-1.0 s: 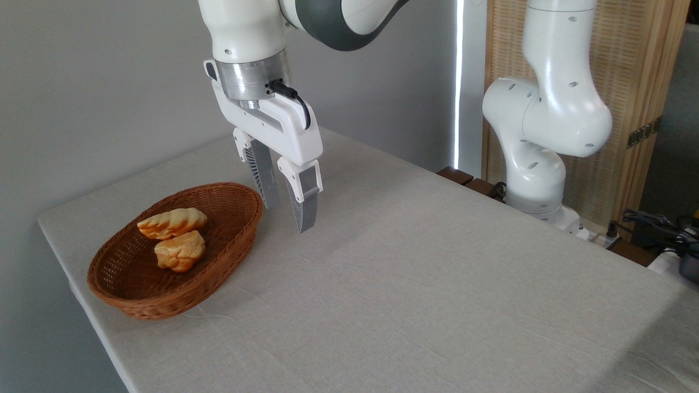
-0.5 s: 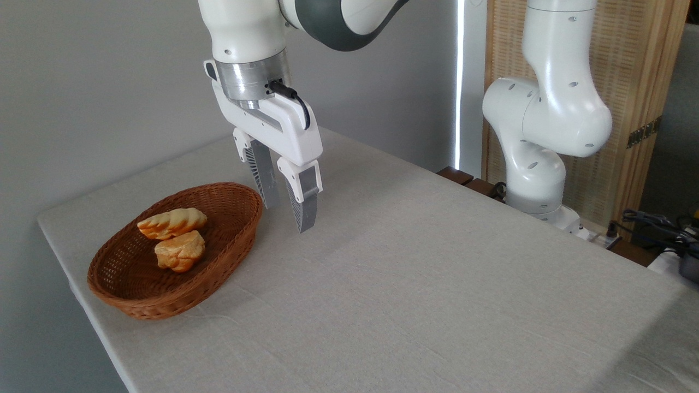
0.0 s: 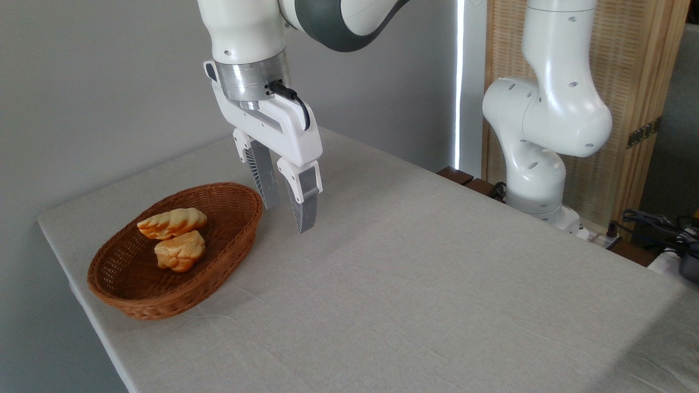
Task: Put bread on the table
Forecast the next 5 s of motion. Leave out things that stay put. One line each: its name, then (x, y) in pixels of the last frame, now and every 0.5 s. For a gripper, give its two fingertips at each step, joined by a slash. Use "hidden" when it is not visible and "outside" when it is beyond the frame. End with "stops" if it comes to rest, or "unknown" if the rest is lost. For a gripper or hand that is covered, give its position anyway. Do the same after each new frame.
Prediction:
robot gripper: (270, 209)/(303, 233) (270, 209)/(303, 233) (224, 202)/(261, 224) (178, 195)/(220, 216) (148, 198)/(193, 217) (140, 217)/(185, 233) (147, 234)/(190, 253) (149, 239)/(190, 258) (140, 240)/(175, 253) (141, 241)/(168, 251) (146, 242)/(164, 250)

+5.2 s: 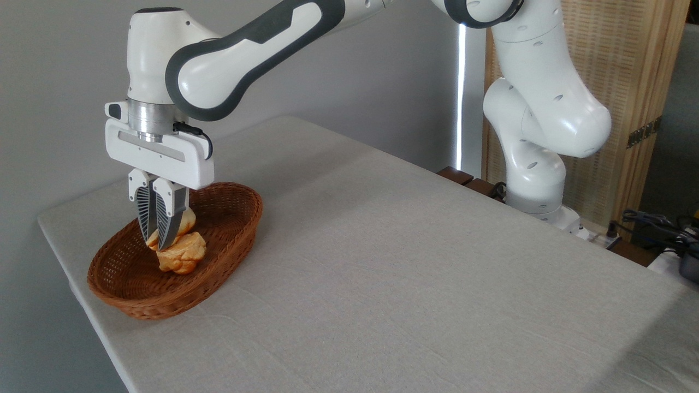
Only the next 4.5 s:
long twisted bread: (170, 227) (164, 221) (158, 214) (185, 217) (233, 225) (273, 254) (288, 281) (293, 297) (303, 299) (303, 299)
robot gripper: (147, 242)/(163, 250) (139, 230)/(153, 239) (131, 218)/(144, 228) (155, 222)/(168, 232) (200, 231)/(214, 242) (237, 256)/(251, 270) (248, 265)/(266, 283) (236, 253)/(262, 275) (221, 220)/(255, 244) (222, 193)/(258, 217)

